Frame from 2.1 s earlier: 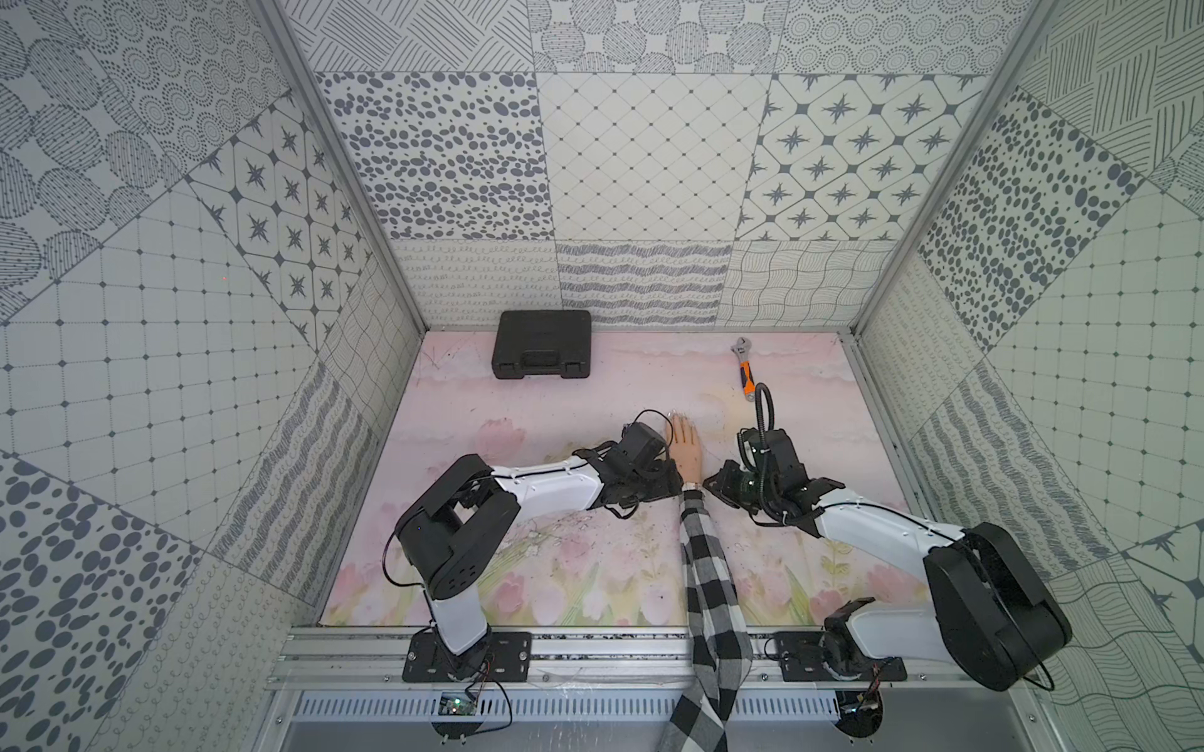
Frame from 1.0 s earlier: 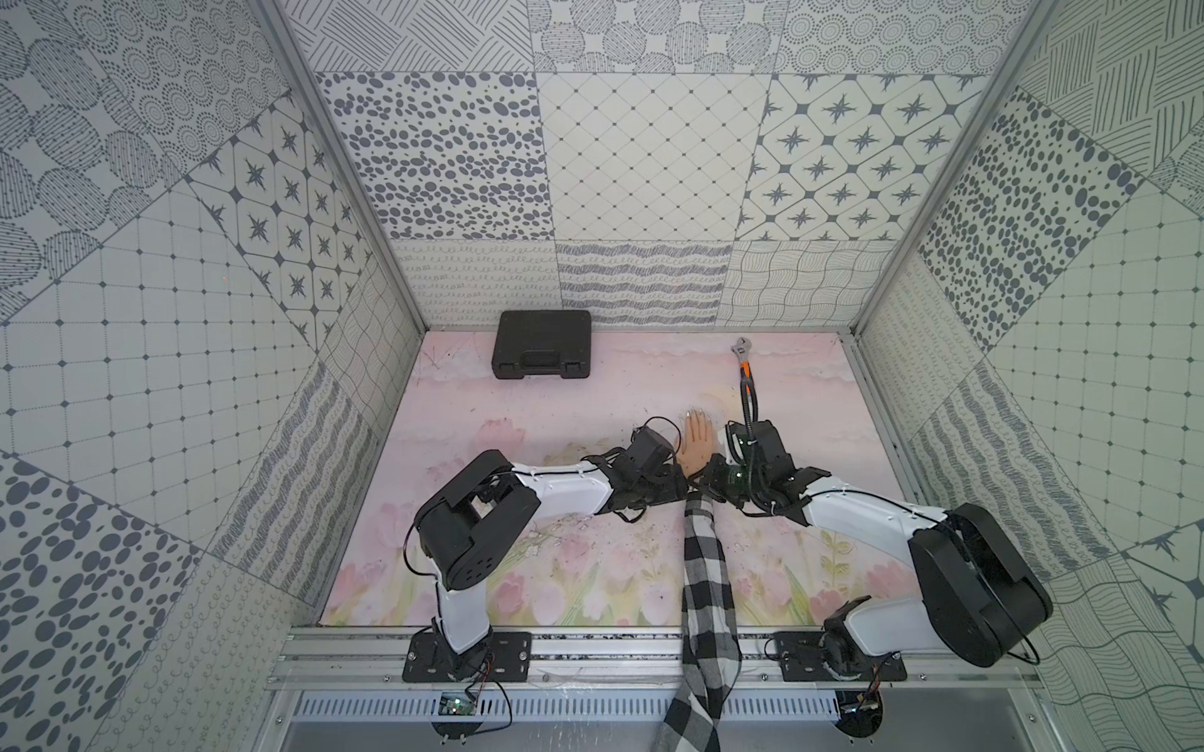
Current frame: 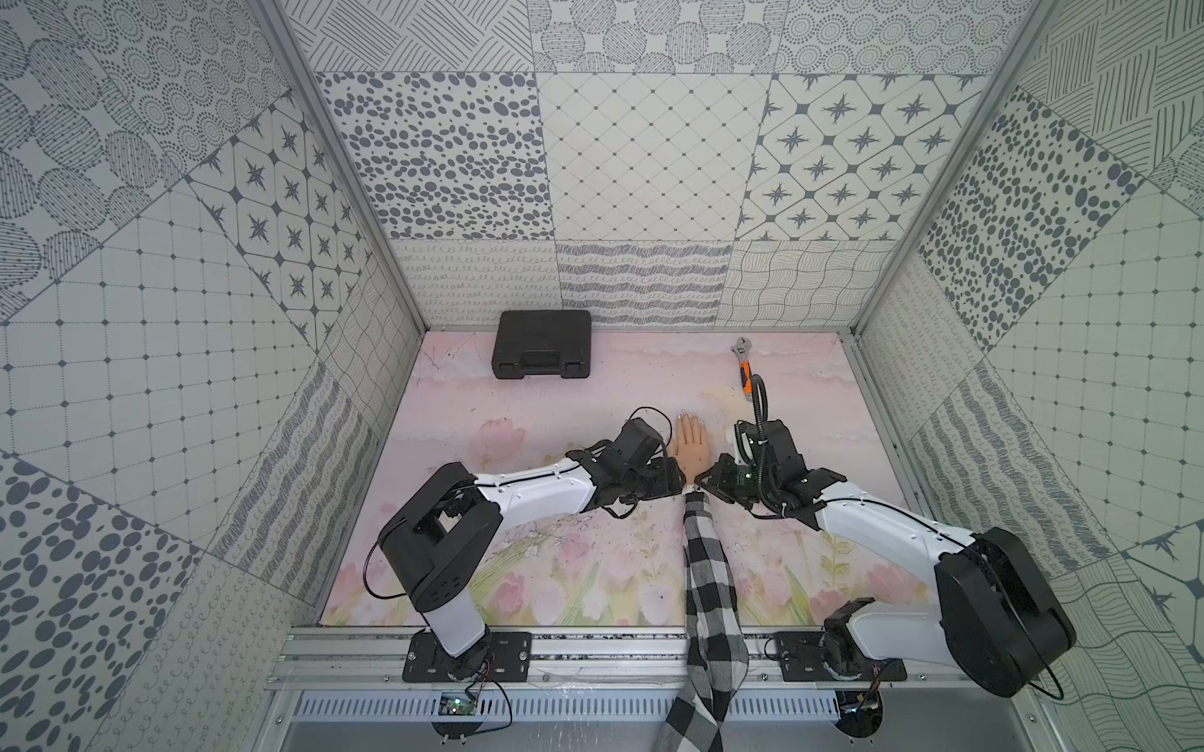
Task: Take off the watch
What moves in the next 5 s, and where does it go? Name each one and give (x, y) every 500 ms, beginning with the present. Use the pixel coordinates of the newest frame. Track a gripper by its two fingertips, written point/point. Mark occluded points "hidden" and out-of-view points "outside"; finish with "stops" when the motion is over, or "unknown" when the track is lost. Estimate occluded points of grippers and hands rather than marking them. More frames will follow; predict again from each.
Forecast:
robot's right gripper: (695, 481)/(696, 481) (695, 485)/(696, 485) (694, 484)/(695, 485) (690, 485)/(692, 485) (692, 483)/(694, 483) (693, 483)/(694, 483) (693, 482)/(694, 483) (702, 461)/(720, 476) (711, 476)/(719, 490) (738, 468)/(742, 477) (707, 474)/(712, 482)

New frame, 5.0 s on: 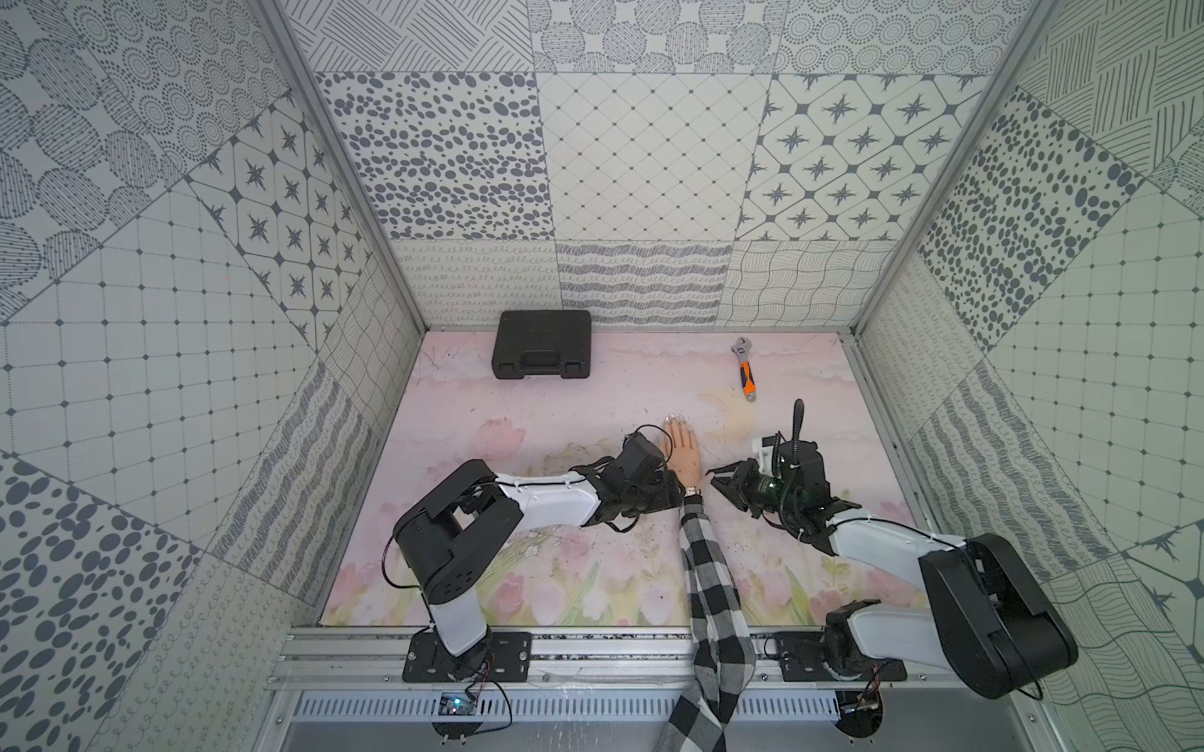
white wristwatch: (690, 491) (690, 491) (690, 491) (690, 492) (689, 491) (689, 491) (690, 492) (690, 493) (690, 489) (679, 484) (651, 470)
robot's left gripper: (655, 499)/(685, 491) (655, 498)/(685, 491) (655, 498)/(685, 491) (656, 498)/(685, 491) (652, 495)/(682, 487) (651, 498)/(681, 490) (656, 496)/(685, 488) (656, 496)/(686, 488) (646, 489)/(678, 481) (627, 488)/(661, 478) (577, 464)/(617, 447)
robot's right gripper: (707, 474)/(712, 482) (695, 480)/(699, 487) (695, 481)/(697, 485) (693, 483)/(693, 484) (695, 473)/(700, 481) (695, 483)/(700, 492) (693, 482)/(696, 487) (692, 486)/(692, 487) (692, 475)/(692, 476) (680, 464)/(680, 465) (650, 447)/(650, 448)

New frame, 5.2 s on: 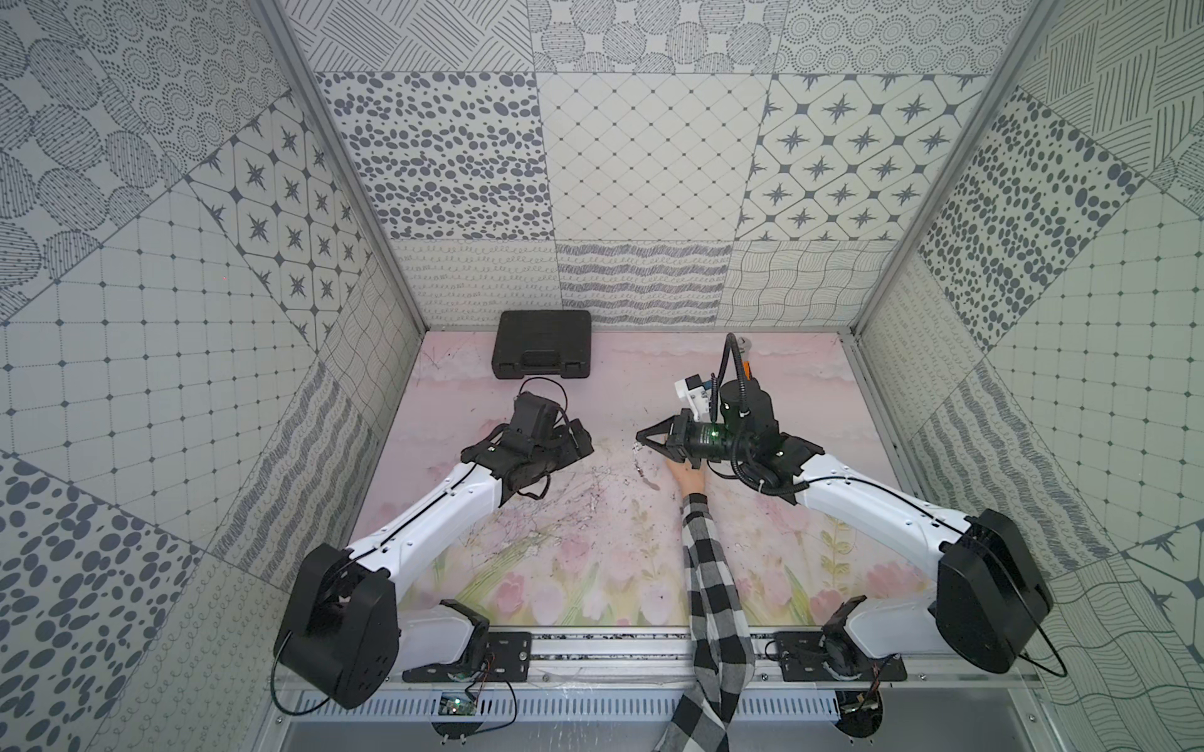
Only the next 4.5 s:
white wristwatch: (641, 464) (576, 456) (497, 478) (545, 496) stops
robot's left gripper: (549, 458)/(588, 437) (465, 458)/(499, 423) (431, 449)/(461, 408) (442, 466)/(471, 426) (449, 474)/(478, 434) (454, 470)/(483, 431) (480, 448)/(522, 428) (485, 462)/(529, 462) (471, 446)/(514, 443) (472, 440)/(516, 437)
robot's right gripper: (636, 437)/(636, 437) (565, 425)/(566, 426) (490, 445)/(491, 445) (565, 454)/(566, 455) (588, 453)/(597, 459) (598, 425)/(624, 436) (710, 396)/(753, 398) (788, 444)/(835, 455) (772, 426)/(815, 430) (768, 425)/(811, 427)

